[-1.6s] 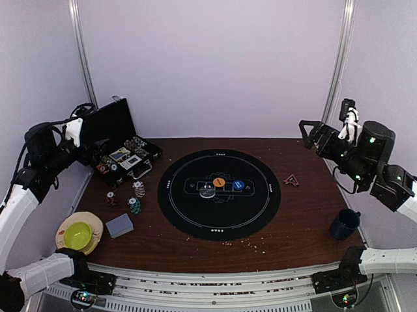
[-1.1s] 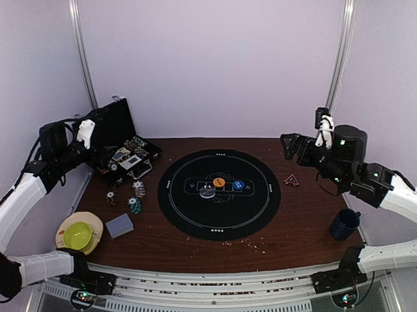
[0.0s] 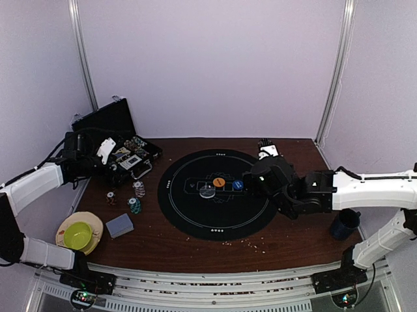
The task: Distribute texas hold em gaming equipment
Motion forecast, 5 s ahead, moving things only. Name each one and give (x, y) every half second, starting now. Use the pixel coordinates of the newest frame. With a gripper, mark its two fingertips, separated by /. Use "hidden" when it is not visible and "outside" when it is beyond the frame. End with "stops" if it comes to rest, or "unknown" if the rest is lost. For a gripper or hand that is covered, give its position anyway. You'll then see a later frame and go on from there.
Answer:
left gripper: (130, 175)/(120, 188) (133, 178)/(122, 189) (136, 180)/(125, 190) (139, 182)/(128, 191) (141, 185)/(129, 192) (136, 180)/(125, 189) stops
right gripper: (244, 175)/(248, 194) (245, 178)/(249, 195) (247, 180)/(250, 196) (249, 181)/(252, 196) (241, 177)/(244, 193) (196, 174)/(200, 188) (188, 186)/(192, 199) (193, 189)/(196, 200) (198, 196)/(200, 206) (203, 211)/(206, 221) (206, 227)/(208, 237)

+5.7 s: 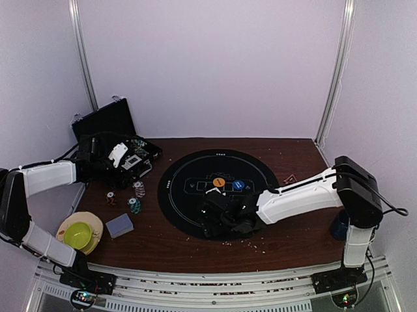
right gripper: (202, 222)/(207, 237) (219, 192)/(222, 206) (221, 182)/(223, 194) (225, 181)/(227, 192) (229, 179)/(230, 190) (229, 180)/(230, 191) (228, 182)/(229, 193) stops

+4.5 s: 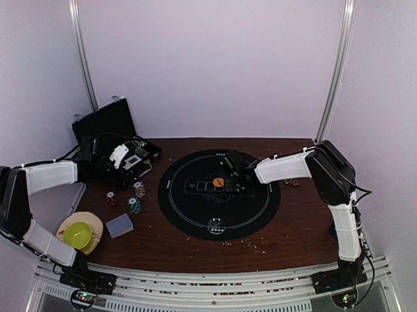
right gripper: (225, 181)/(226, 192) (225, 183)/(227, 194) (225, 179)/(227, 191) (217, 182)/(222, 192) (221, 181)/(228, 191) (224, 180)/(232, 189) (225, 181)/(233, 189) (228, 181)/(236, 187) (230, 181)/(237, 187) (228, 181)/(235, 187) (213, 182)/(220, 188)

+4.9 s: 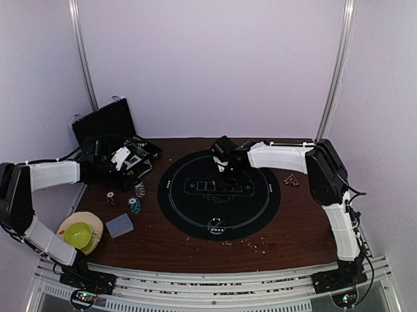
left gripper: (139, 181)/(128, 190) (139, 181)/(128, 190) (139, 181)/(128, 190) (152, 169)/(140, 178) (186, 179)/(175, 185) (196, 186)/(185, 192) (195, 187)/(185, 193) (193, 186)/(184, 192) (186, 182)/(178, 187) (171, 177)/(165, 181) (170, 180)/(163, 183)
right gripper: (217, 182)/(223, 188) (187, 179)/(194, 186) (183, 182)/(190, 190) (191, 174)/(197, 187) (228, 175)/(232, 192) (240, 171)/(243, 190) (239, 169)/(243, 189) stops

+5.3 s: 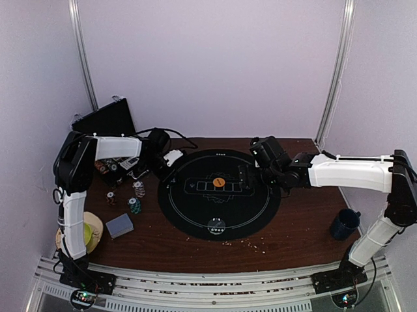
left gripper: (173, 179)/(166, 183) (183, 176)/(176, 181) (182, 180)/(175, 184) (183, 180)/(174, 185) (176, 176)/(163, 184) (161, 177)/(146, 186) (159, 185)/(141, 194) (159, 185)/(141, 194) stops
right gripper: (239, 167)/(242, 189) (239, 167)/(242, 189) (239, 167)/(242, 189) (235, 170)/(238, 191) (219, 191)/(227, 209) (204, 221)/(217, 236) (201, 229)/(215, 243) (202, 226)/(215, 240) (207, 187)/(215, 204) (205, 164)/(209, 180) (208, 172)/(211, 187)

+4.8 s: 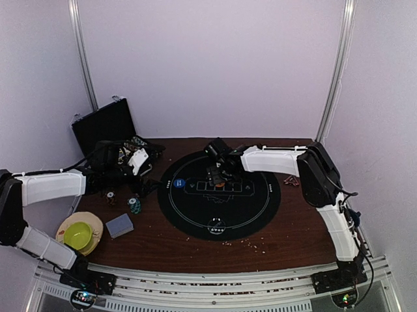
orange big blind button: (219, 182) hidden hidden hidden hidden hidden hidden hidden hidden (269, 188) hidden
left gripper: (161, 184)/(143, 198) (161, 183)/(143, 197) (162, 184)/(143, 197) (162, 184)/(143, 197) (162, 185)/(143, 198) (162, 185)/(144, 198) (163, 185)/(144, 198) (163, 185)/(144, 198) (163, 185)/(144, 198) (159, 184)/(141, 196) (148, 180)/(133, 191)
right gripper: (208, 171)/(212, 185) (207, 174)/(210, 188) (209, 176)/(212, 188) (210, 176)/(212, 188) (210, 177)/(213, 188) (221, 178)/(224, 189) (250, 174)/(251, 186) (261, 180)/(262, 191) (261, 178)/(263, 190) (255, 178)/(258, 192) (243, 184)/(247, 200)

